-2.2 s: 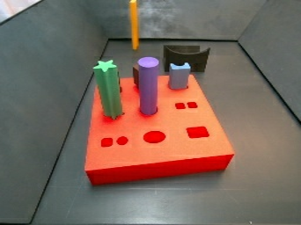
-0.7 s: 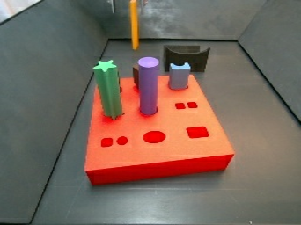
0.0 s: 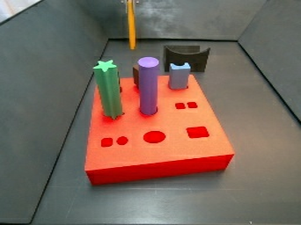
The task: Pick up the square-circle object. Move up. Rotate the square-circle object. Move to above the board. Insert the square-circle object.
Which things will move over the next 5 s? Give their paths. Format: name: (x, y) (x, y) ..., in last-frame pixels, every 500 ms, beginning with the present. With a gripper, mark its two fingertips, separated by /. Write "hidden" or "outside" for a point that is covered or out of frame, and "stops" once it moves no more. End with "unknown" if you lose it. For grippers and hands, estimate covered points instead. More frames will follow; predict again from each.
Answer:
yellow square-circle peg: (132, 24) (128, 25) (128, 25) (128, 13) (130, 9) (132, 8) (131, 11) (130, 24) (131, 34) (132, 41) (132, 41)
gripper: (138, 13)/(126, 13) (134, 14)/(123, 14) (134, 13)/(123, 13) outside outside outside outside (139, 9)/(125, 9) (140, 29)/(126, 28) (140, 29)/(126, 29) (146, 30)/(120, 29)

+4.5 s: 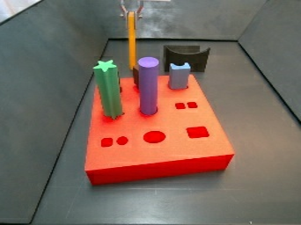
yellow square-circle peg: (132, 41) (132, 41) (131, 41) (131, 41) (131, 41) (131, 41) (131, 41) (131, 41) (131, 41) (132, 40) (134, 31)
gripper: (140, 29)/(126, 29) (146, 30)/(120, 29) (149, 11)/(117, 12) (148, 1)/(116, 0) (146, 2)/outside (142, 4)/outside (137, 4)/outside (132, 5)/outside (130, 17)/(132, 8) (132, 38)/(133, 27) (134, 24)/(135, 20)

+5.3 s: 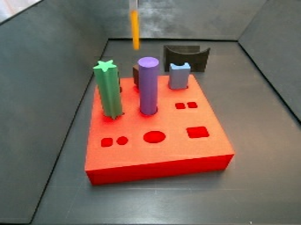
yellow square-circle peg: (135, 19) (135, 3) (139, 1) (147, 0) (153, 0) (148, 4) (135, 15) (122, 26) (114, 43) (110, 71) (107, 92)
gripper: (135, 9)/(136, 5) outside outside outside outside outside outside outside (130, 28)/(91, 29) (131, 73)/(99, 73) (125, 91)/(96, 91)

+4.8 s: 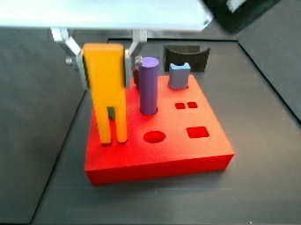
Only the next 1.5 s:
yellow square-circle peg: (107, 88) (107, 98) (106, 107) (103, 119)
red board with holes: (157, 128) (154, 128) (152, 128) (150, 132)
gripper: (126, 85)/(96, 86) (124, 92)/(96, 92) (123, 106)/(96, 106) (120, 116)/(93, 117)

